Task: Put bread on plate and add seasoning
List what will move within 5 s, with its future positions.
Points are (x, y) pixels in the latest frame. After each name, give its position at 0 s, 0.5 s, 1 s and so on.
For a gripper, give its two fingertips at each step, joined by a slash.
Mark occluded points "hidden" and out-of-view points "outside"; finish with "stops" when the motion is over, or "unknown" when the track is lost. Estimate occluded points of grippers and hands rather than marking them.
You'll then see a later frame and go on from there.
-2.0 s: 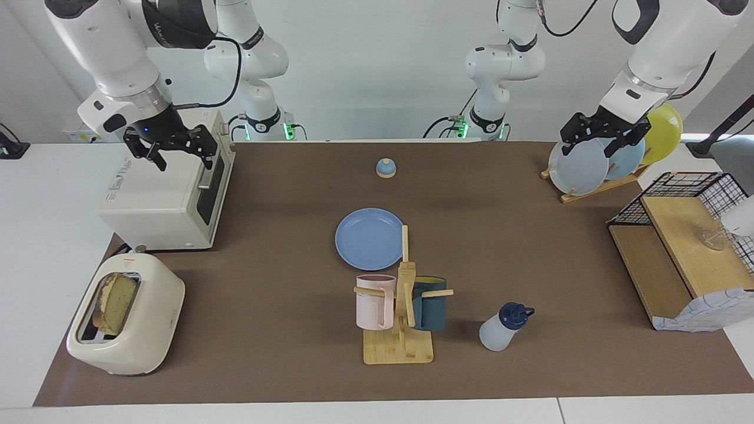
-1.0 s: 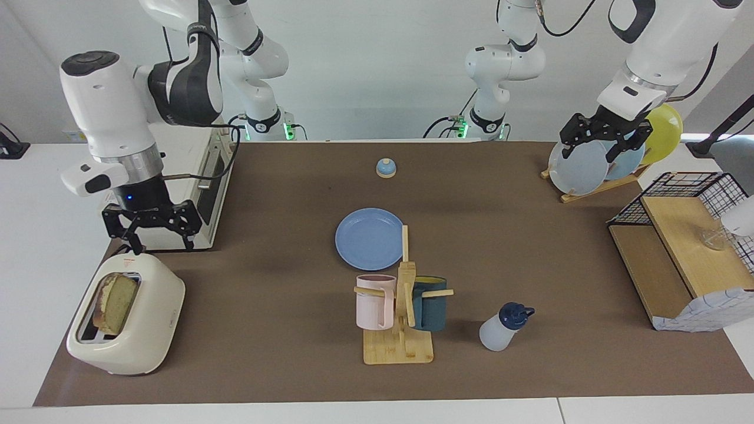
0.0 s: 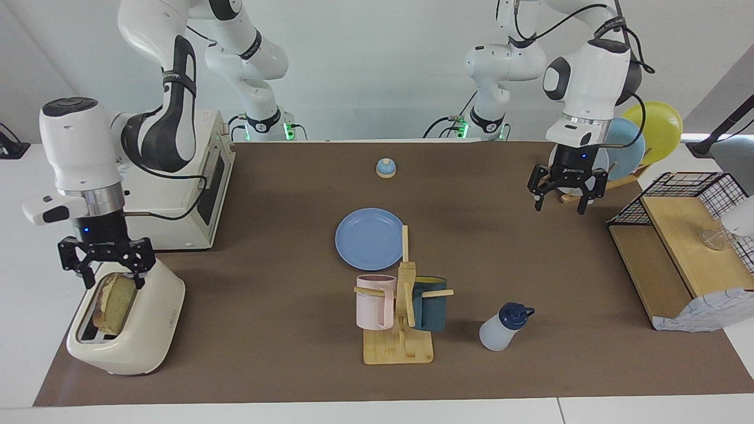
slice of bread: (115, 305) (114, 298) (136, 262) (238, 232) (342, 225) (378, 229) (379, 234) (371, 235) (366, 236) (361, 239) (358, 241)
seasoning bottle with blue cap: (503, 327) (503, 327) (503, 327) (503, 327) (503, 327) (503, 327) (503, 327) (503, 327) (505, 330) (505, 330) (506, 303)
robot's left gripper: (541, 209)/(581, 211) (508, 257)/(545, 260) (473, 279)/(507, 282) (484, 298)/(519, 295) (497, 317)/(534, 314) (484, 319)/(520, 317) (480, 320)/(516, 320) (481, 323)/(517, 323) (485, 340)/(521, 339) (489, 344)/(513, 344) (490, 321)/(510, 322)
robot's right gripper: (93, 287)/(139, 288) (112, 290)/(121, 289) (101, 249)/(106, 249) (233, 210)/(237, 209) (348, 206)/(351, 205) (375, 219)/(378, 218) (378, 220)/(380, 219) (365, 222)/(368, 222) (350, 226)/(359, 225) (326, 231)/(360, 225) (326, 229)/(360, 222)

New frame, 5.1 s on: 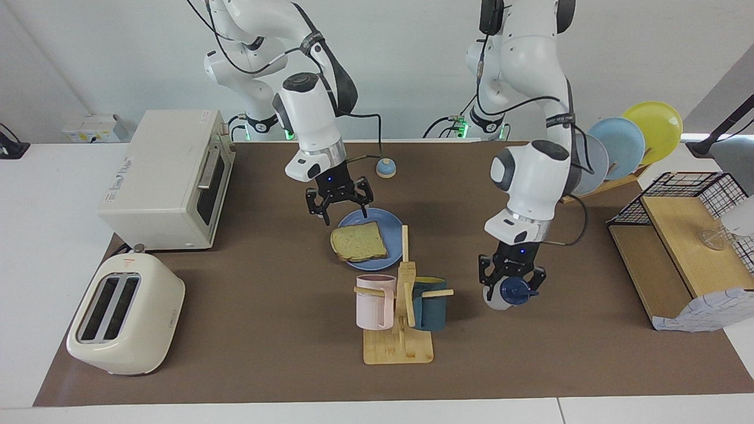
seasoning bottle with blue cap: (507, 292) (497, 211) (462, 161) (449, 152) stops
robot's left gripper: (492, 300)/(512, 304) (485, 214)/(500, 226) (461, 164)/(466, 179) (446, 154)/(449, 168) stops
robot's right gripper: (330, 224)/(365, 217) (351, 179)/(387, 171) (384, 138)/(416, 127) (403, 124)/(422, 117) (408, 130)/(425, 123) (414, 130)/(428, 124) (415, 130)/(427, 125) (416, 132)/(428, 127) stops

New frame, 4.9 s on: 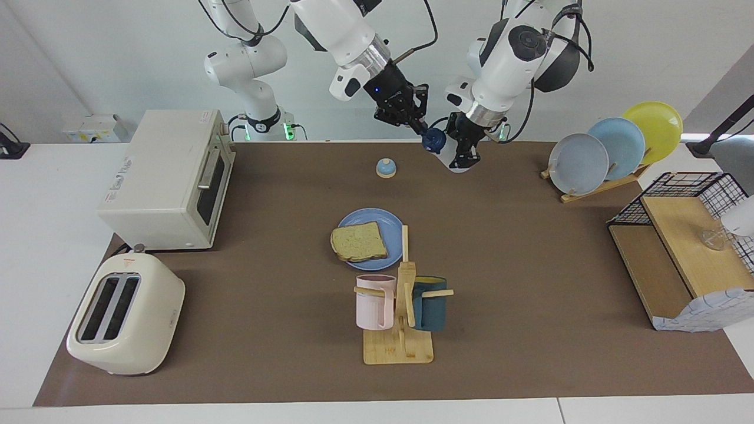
seasoning bottle with blue cap: (448, 150) (449, 150) (451, 151) (450, 151) (451, 152) (455, 155) (450, 171) (430, 197) (416, 202) (419, 206) (411, 208)
robot's left gripper: (447, 153)/(453, 167) (448, 153)/(454, 168) (450, 153)/(456, 168) (450, 153)/(456, 168) (448, 153)/(454, 168) (455, 157)/(461, 172) (457, 172)/(464, 184) (442, 199)/(447, 211) (434, 201)/(435, 212) (438, 205)/(435, 215) (430, 206)/(424, 215)
robot's right gripper: (421, 132)/(426, 130) (423, 133)/(427, 131) (426, 132)/(430, 130) (425, 132)/(429, 131) (420, 136)/(426, 134) (383, 150)/(411, 144) (277, 163)/(314, 162) (200, 162)/(245, 161) (206, 166)/(250, 163) (192, 165)/(236, 163) (192, 165)/(236, 162)

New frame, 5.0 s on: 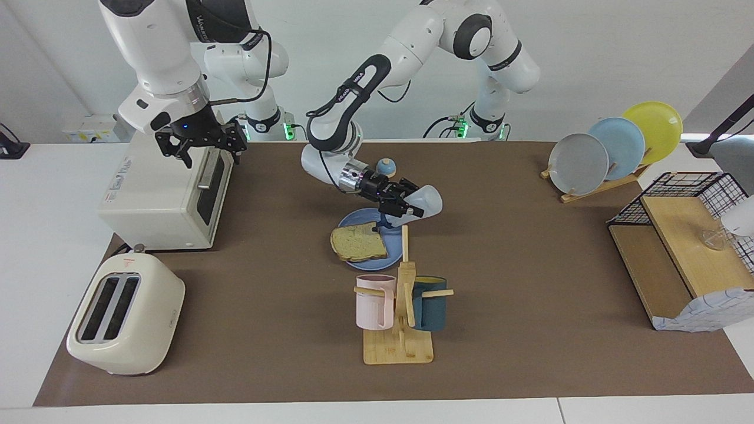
seasoning bottle with blue cap: (411, 207) (423, 221) (413, 222) (401, 216) (422, 227) (407, 219) (419, 211) (464, 196) (501, 210) (517, 240) (505, 270)
robot's left gripper: (431, 206)/(425, 216) (434, 212)/(427, 221) (442, 229)/(433, 238) (415, 215)/(405, 222) (441, 228)/(433, 237) (426, 221)/(418, 230) (434, 213)/(433, 221) (473, 194)/(485, 202) (496, 222)/(517, 227) (501, 256)/(523, 259) (493, 286)/(513, 289)

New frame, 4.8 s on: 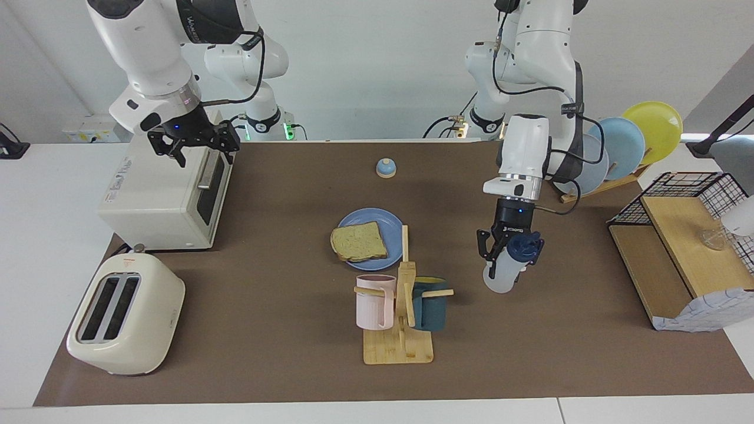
seasoning bottle with blue cap: (510, 264) (494, 284) stops
robot's left gripper: (495, 279)/(515, 282) (481, 296)/(499, 299) (480, 298)/(496, 301) (472, 292)/(506, 298) (482, 278)/(517, 284) (456, 240)/(490, 245) (455, 209)/(491, 208) (528, 177)/(569, 179) (590, 164)/(630, 170) (591, 164)/(633, 169) (599, 157)/(640, 157)

